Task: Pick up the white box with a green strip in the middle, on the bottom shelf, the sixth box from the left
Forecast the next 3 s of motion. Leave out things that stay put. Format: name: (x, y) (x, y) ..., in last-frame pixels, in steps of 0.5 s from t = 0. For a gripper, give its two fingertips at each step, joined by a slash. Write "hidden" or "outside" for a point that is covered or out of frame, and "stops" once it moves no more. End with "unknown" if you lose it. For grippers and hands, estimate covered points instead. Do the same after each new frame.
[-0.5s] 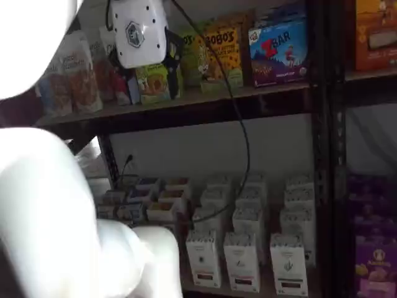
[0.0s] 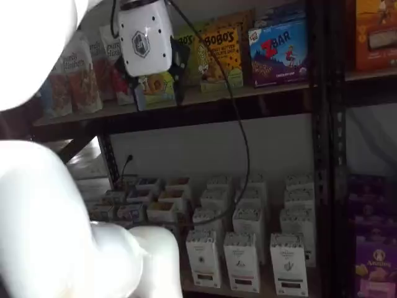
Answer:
gripper: (143, 103)/(179, 98) (170, 134)/(203, 128) (194, 170)/(225, 166) (209, 209)/(239, 208) (216, 232)/(245, 232) (218, 244)/(245, 244) (221, 248)/(247, 247)

